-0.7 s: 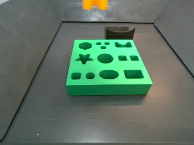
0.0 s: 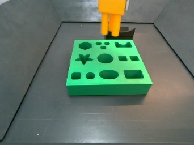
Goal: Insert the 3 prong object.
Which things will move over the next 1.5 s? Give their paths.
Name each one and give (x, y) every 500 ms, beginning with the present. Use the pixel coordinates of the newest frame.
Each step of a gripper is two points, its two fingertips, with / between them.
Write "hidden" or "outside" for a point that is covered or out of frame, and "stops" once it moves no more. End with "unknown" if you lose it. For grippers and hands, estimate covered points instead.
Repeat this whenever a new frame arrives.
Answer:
orange three-prong peg: (112, 13) (115, 17) (110, 23) (105, 28)
robot gripper: (98, 7)/(127, 10) (104, 13)/(126, 16) (103, 19)/(120, 25) (100, 24)/(112, 31)

